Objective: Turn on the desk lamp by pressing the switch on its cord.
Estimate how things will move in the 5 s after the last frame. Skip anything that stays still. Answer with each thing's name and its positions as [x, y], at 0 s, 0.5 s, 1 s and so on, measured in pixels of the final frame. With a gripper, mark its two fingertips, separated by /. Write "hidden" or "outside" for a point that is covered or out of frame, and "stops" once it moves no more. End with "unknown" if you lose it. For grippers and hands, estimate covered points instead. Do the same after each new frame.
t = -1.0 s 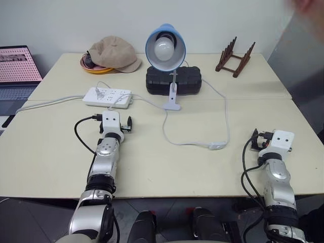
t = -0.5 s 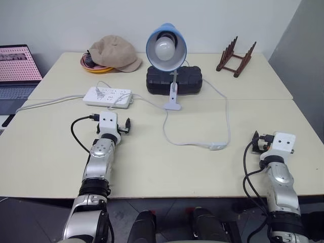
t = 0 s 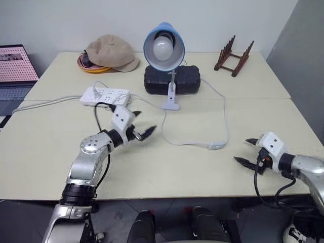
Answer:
white inline cord switch: [218, 146] [218, 146] [216, 145] [211, 142] [204, 136] [198, 131] stops
left gripper: [141, 111]/[156, 126] [170, 129]/[177, 154] [172, 135]/[179, 161] [178, 134]/[183, 156] [189, 135]/[193, 146] [200, 135]/[202, 137] [201, 134]/[200, 136] [201, 133]/[200, 135] [200, 132]/[199, 134] [194, 126]/[193, 128] [180, 126]/[183, 134]
right gripper: [233, 157]/[245, 140] [221, 155]/[224, 136] [218, 155]/[220, 142] [214, 149]/[216, 144] [206, 146]/[208, 143] [198, 143]/[200, 141] [199, 145]/[201, 143] [200, 143]/[202, 142] [200, 144]/[202, 142] [199, 145]/[201, 143] [198, 142]/[201, 138]

